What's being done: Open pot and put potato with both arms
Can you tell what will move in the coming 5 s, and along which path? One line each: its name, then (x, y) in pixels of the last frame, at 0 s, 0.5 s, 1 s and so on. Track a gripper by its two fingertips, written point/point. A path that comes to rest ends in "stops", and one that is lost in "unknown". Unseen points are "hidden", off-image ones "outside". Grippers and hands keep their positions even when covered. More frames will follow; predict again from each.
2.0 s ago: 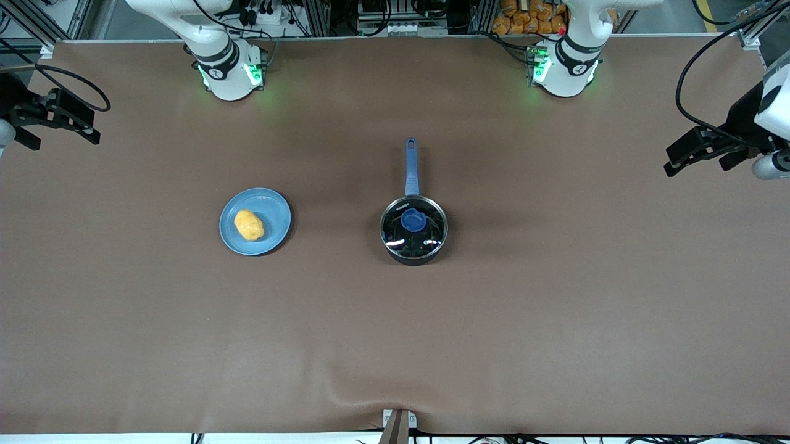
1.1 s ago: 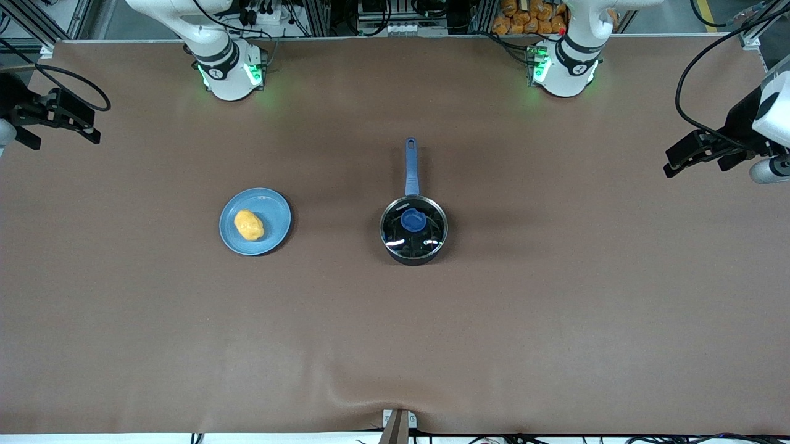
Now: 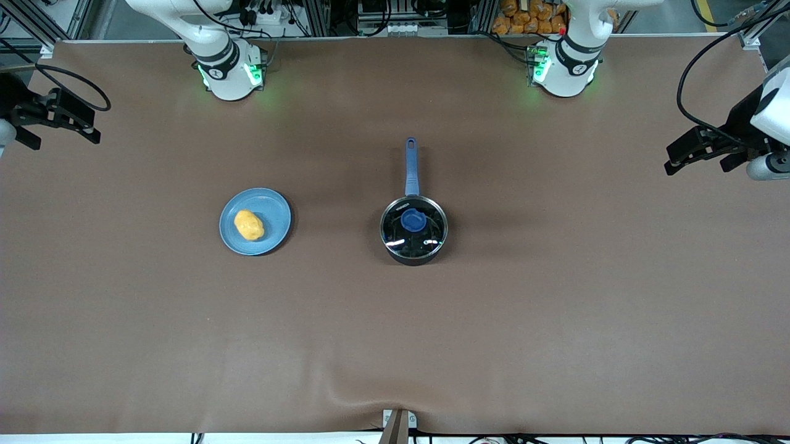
robot's left gripper: (669, 172)/(720, 168) (663, 172)/(714, 168) (533, 209)/(575, 200) (443, 219)/(479, 206) (408, 219)/(441, 206) (403, 222)/(435, 209) (402, 226)/(434, 213) (401, 227)/(433, 214) (399, 228)/(431, 215) (400, 227)/(430, 215) (407, 227)/(422, 220)

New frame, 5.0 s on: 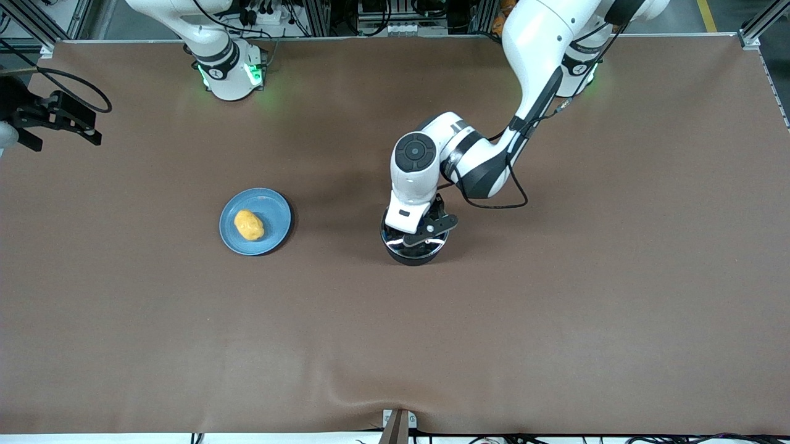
glass lid with blue knob: (413, 227) (446, 234) (505, 236) (581, 229) (607, 230) (593, 236) (576, 242) (570, 243) stops
yellow potato: (249, 224) (249, 224) (249, 224) (249, 224) (249, 224) (249, 227) (249, 228) (258, 228) (316, 221) (357, 222) (386, 228)
robot's left gripper: (406, 227)/(422, 220) (424, 226)/(439, 219) (507, 246)/(523, 239) (580, 228)/(598, 222) (599, 229)/(617, 224) (587, 236)/(602, 233) (568, 240)/(582, 237) (561, 243)/(582, 239) (568, 249)/(598, 243) (599, 225)/(636, 219) (656, 192)/(701, 185)
robot's right gripper: (43, 146)/(98, 140) (49, 151)/(103, 145) (111, 188)/(157, 182) (171, 209)/(209, 204) (213, 217)/(247, 211) (223, 227)/(255, 219) (232, 230)/(259, 223) (242, 231)/(263, 226) (292, 217)/(318, 216) (380, 214)/(404, 218) (395, 224)/(418, 228)

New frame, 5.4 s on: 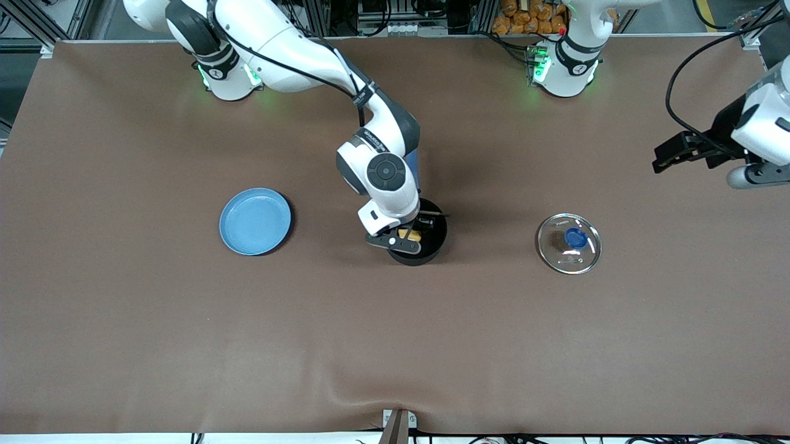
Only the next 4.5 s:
robot's right gripper: (398, 228)/(420, 232) (403, 228)/(425, 231) (402, 229)/(425, 233) (401, 222)/(433, 229) (378, 216)/(415, 226) (276, 232)/(315, 249) (154, 220)/(197, 231) (105, 187)/(155, 195) (59, 155)/(113, 159) (45, 141)/(101, 144)

